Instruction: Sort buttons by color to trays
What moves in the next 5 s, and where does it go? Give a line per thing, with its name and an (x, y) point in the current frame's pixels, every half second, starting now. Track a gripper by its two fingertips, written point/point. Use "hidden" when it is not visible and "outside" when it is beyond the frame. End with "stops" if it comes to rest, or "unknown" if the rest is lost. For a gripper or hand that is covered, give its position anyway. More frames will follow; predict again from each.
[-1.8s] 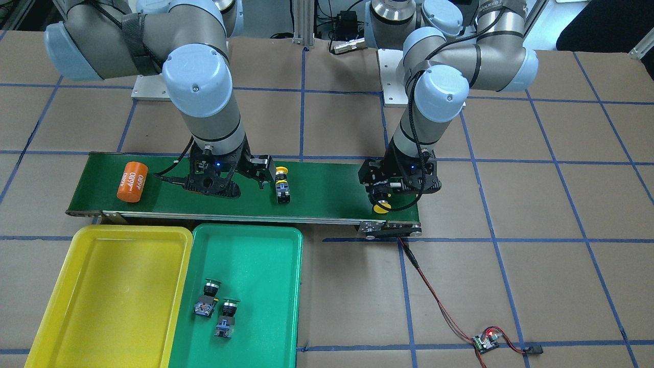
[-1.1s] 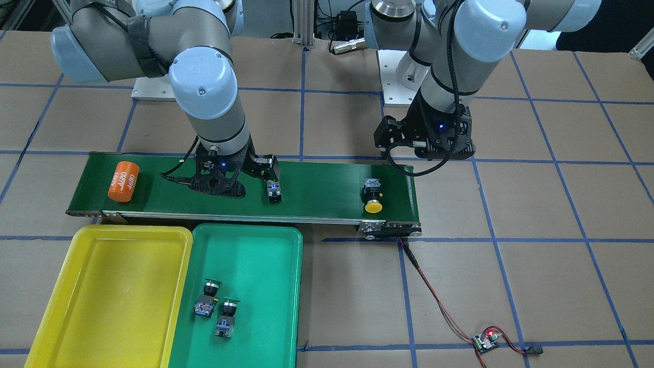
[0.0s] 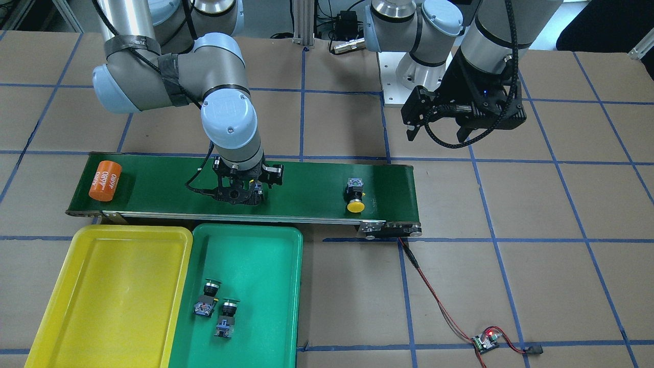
orange cylinder: (105, 180) (100, 180) (95, 181) (94, 181) (106, 181) (120, 181) (135, 180) (151, 180) (163, 180) (174, 181) (183, 181)
yellow-capped push button: (255, 186) (221, 199) (186, 213) (155, 233) (135, 274) (124, 303) (134, 306) (145, 310) stops
yellow-capped push button: (355, 195) (347, 195) (339, 195) (331, 194) (323, 194) (313, 194) (303, 194) (292, 193) (284, 193) (276, 192) (268, 192)
robot's left gripper: (456, 140)/(411, 138) (459, 139)/(412, 138) (448, 133)/(400, 131) stops
robot's right gripper: (266, 184)/(242, 181) (253, 188)/(240, 187) (198, 210)/(182, 208) (154, 253)/(138, 251) (137, 297)/(120, 296) (133, 304)/(109, 301) (147, 288)/(101, 282) (191, 237)/(146, 230) (235, 211)/(194, 203) (273, 195)/(235, 187) (280, 188)/(244, 181)

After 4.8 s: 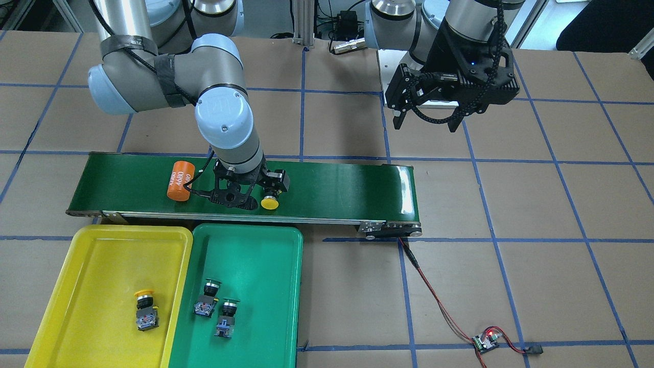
orange cylinder: (181, 181) (187, 181) (194, 181) (196, 181) (197, 181) (192, 181) (186, 180) (177, 179) (167, 179) (160, 179) (152, 178)
yellow-capped push button: (271, 192) (264, 192) (258, 191) (200, 223) (129, 262) (118, 282) (117, 300) (116, 306) stops
robot's right gripper: (277, 189)/(241, 183) (279, 190)/(246, 183) (268, 192)/(252, 189) (225, 212)/(206, 207) (151, 257)/(132, 252) (127, 294)/(107, 290) (132, 295)/(96, 288) (129, 225)/(83, 215) (160, 141)/(110, 132) (177, 103)/(127, 97) (178, 100)/(128, 94)

